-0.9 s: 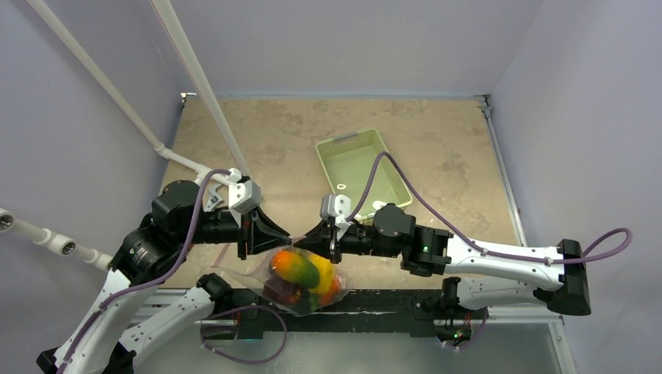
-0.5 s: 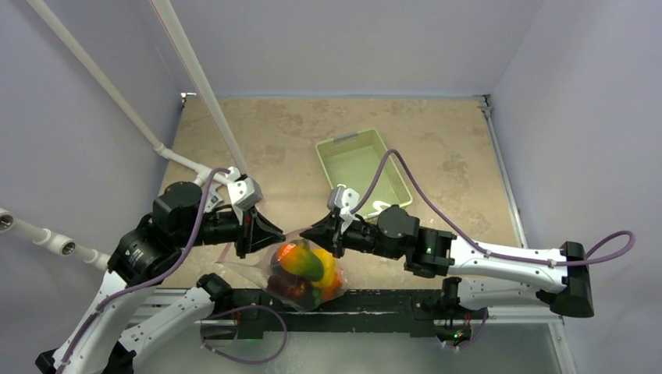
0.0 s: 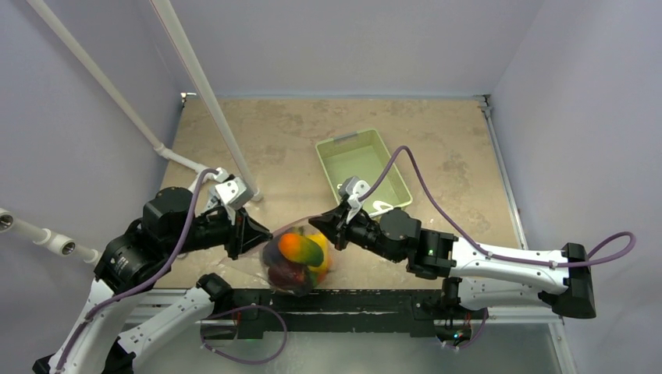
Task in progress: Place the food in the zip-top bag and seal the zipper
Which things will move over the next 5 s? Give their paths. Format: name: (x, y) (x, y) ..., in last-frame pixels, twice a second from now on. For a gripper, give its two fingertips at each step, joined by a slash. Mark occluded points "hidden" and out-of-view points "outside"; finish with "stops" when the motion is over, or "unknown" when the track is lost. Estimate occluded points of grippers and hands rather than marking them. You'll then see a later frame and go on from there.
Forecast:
clear zip-top bag of toy food: (291, 257) (287, 253) (284, 256) (282, 258) (280, 259) (283, 257) (290, 250) (296, 239) (297, 233) (303, 221) (307, 215)
robot's left gripper: (272, 234)/(272, 235) (267, 233)/(267, 234) (272, 233)/(272, 234) (276, 233)/(276, 234) (276, 234)/(277, 235) (279, 230)/(280, 231) (276, 223)/(276, 224) (260, 225)/(260, 226) (252, 223)/(253, 223) (239, 210)/(248, 217) (227, 199)/(247, 211)
robot's right gripper: (310, 219)/(310, 219) (314, 215)/(319, 209) (306, 220)/(316, 198) (287, 235)/(289, 209) (284, 236)/(284, 225) (289, 228)/(289, 228) (299, 213)/(299, 213) (312, 196)/(312, 196) (311, 196)/(311, 196) (318, 190)/(318, 190) (321, 187)/(321, 187)

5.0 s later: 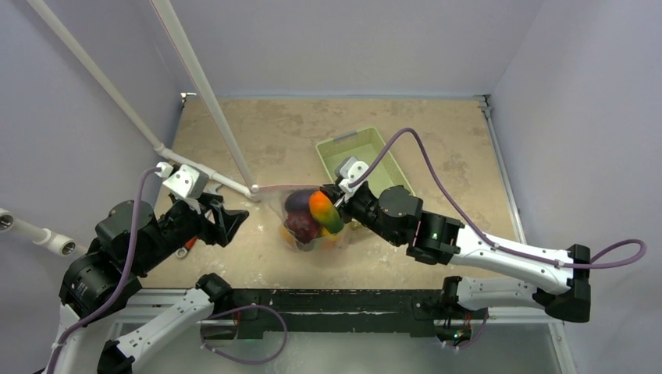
clear zip-top bag of toy food: (307, 215) (307, 216) (303, 214) (301, 216) (305, 226) (305, 231) (299, 215) (293, 184) (304, 196) (312, 209) (308, 209)
robot's left gripper: (227, 199)/(247, 211) (232, 187)/(259, 204) (247, 179)/(271, 190) (278, 176)/(298, 198) (288, 198)/(300, 221) (302, 212)/(303, 213) (297, 196)/(297, 196) (287, 158)/(287, 158) (307, 176)/(307, 176) (323, 215)/(324, 216) (310, 222)/(332, 235)
robot's right gripper: (321, 187)/(321, 187) (317, 183)/(317, 183) (305, 179)/(305, 179) (296, 195)/(296, 195) (301, 200)/(301, 200) (304, 204)/(304, 204) (310, 195)/(315, 189) (345, 170)/(357, 162) (353, 177)/(372, 166) (338, 185)/(362, 174) (336, 189)/(363, 185)

